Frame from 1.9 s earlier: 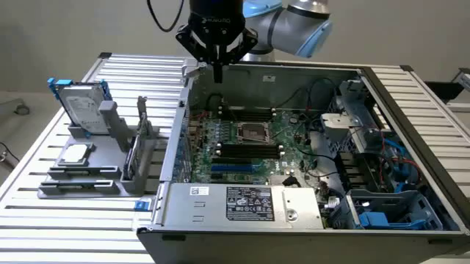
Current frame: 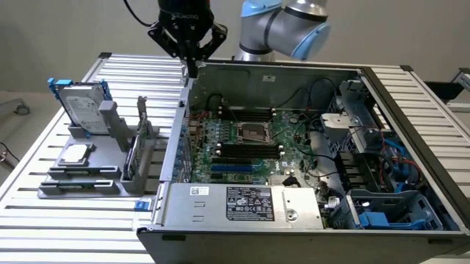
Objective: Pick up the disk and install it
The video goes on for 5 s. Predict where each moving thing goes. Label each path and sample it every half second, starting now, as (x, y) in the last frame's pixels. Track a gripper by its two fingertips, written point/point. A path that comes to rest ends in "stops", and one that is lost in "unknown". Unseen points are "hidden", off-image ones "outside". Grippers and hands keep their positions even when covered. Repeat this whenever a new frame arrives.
gripper: (195, 79)/(195, 79) (184, 77)/(184, 77) (173, 75)/(173, 75) (162, 74)/(161, 74) (150, 73)/(150, 73) (138, 72)/(138, 72) (127, 71)/(127, 71) (115, 70)/(115, 70) (104, 69)/(103, 69) (92, 69)/(92, 69) (81, 70)/(81, 70)

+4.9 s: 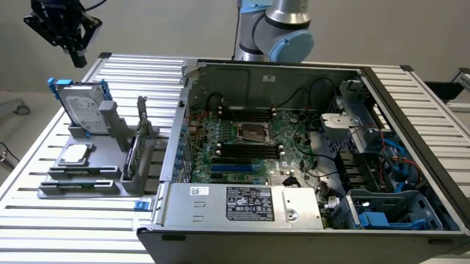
gripper: (83, 69)/(83, 69) (73, 70)/(72, 70) (62, 71)/(62, 71) stops

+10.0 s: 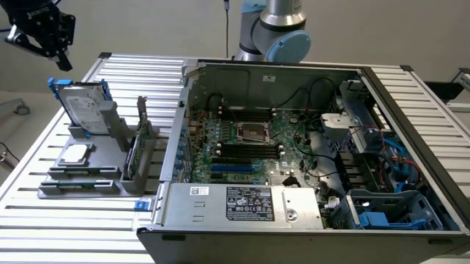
gripper: (69, 73)/(69, 73) (69, 73)/(69, 73) (67, 73)/(67, 73) (66, 72)/(66, 73) (65, 72)/(65, 73) (64, 72)/(64, 72) (64, 72)/(64, 72) (63, 72)/(63, 72) (60, 72)/(59, 73) (62, 70)/(57, 77) (63, 71)/(57, 82)

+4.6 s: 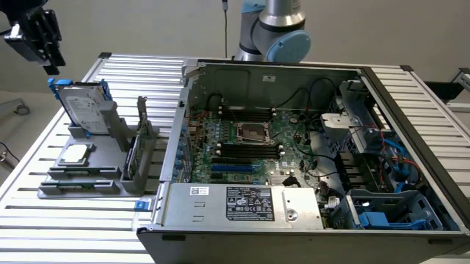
gripper: (62, 70)/(58, 77) (63, 71)/(56, 83) (63, 77)/(56, 89) (66, 81)/(59, 93) (69, 84)/(62, 96) (71, 87)/(65, 100) (73, 90)/(66, 103) (75, 93)/(68, 105) stops

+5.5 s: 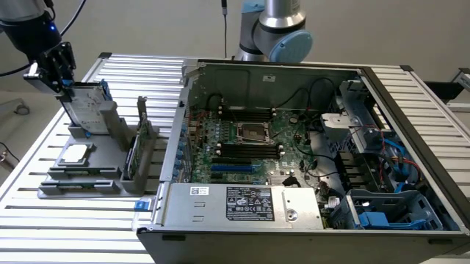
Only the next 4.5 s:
gripper: (75, 94)/(70, 104) (75, 95)/(71, 103) (75, 96)/(72, 102) (75, 96)/(71, 103) (74, 96)/(70, 103) (74, 96)/(71, 103) (74, 95)/(70, 102) (72, 90)/(68, 97) stops

